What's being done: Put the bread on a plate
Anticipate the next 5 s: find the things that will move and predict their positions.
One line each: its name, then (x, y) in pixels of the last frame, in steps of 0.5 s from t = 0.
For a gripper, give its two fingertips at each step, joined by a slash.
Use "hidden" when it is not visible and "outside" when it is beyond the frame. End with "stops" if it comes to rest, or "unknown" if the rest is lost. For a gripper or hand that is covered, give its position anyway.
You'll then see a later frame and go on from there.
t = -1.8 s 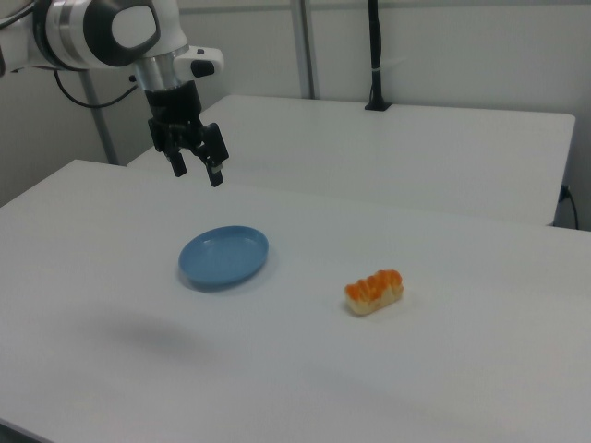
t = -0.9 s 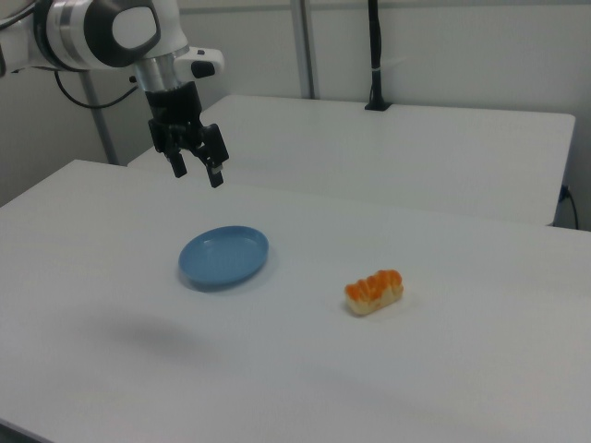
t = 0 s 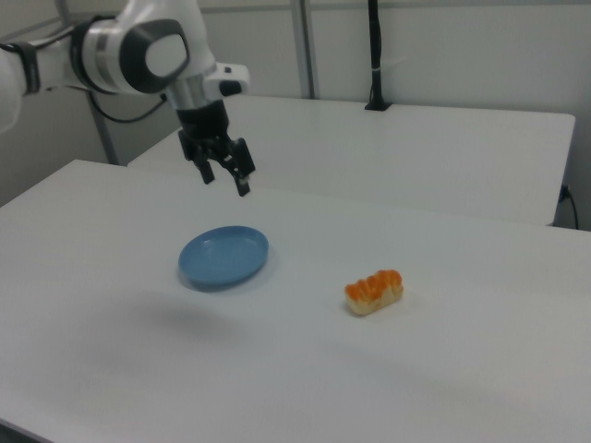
orange-topped bread roll: (374, 292) (374, 292) (375, 291) (376, 288) (378, 288) (380, 288) (380, 287) (347, 268) (310, 246) (272, 224) (249, 233)
gripper: (243, 193)/(211, 182) (327, 244)/(296, 230) (388, 288)/(360, 269) (400, 299)/(376, 276) (407, 289)/(384, 264) (393, 288)/(374, 262) (390, 293)/(372, 269) (385, 296)/(376, 286) (370, 271)/(361, 261) (283, 232)/(273, 225) (235, 233)/(225, 227)

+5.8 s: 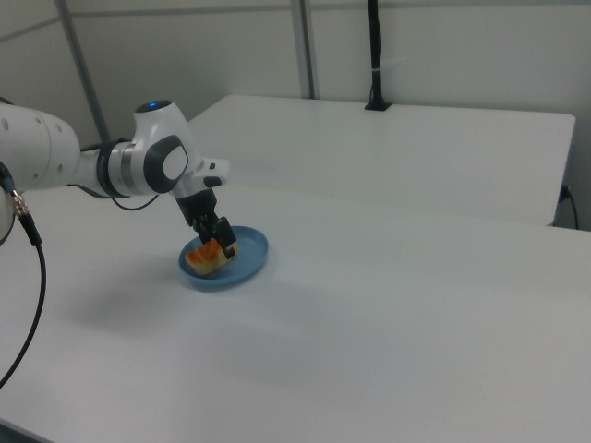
gripper: (230, 256)/(208, 244) (209, 216)/(186, 203) (231, 194)/(199, 183) (238, 189)/(204, 179) (245, 191)/(208, 181) stops

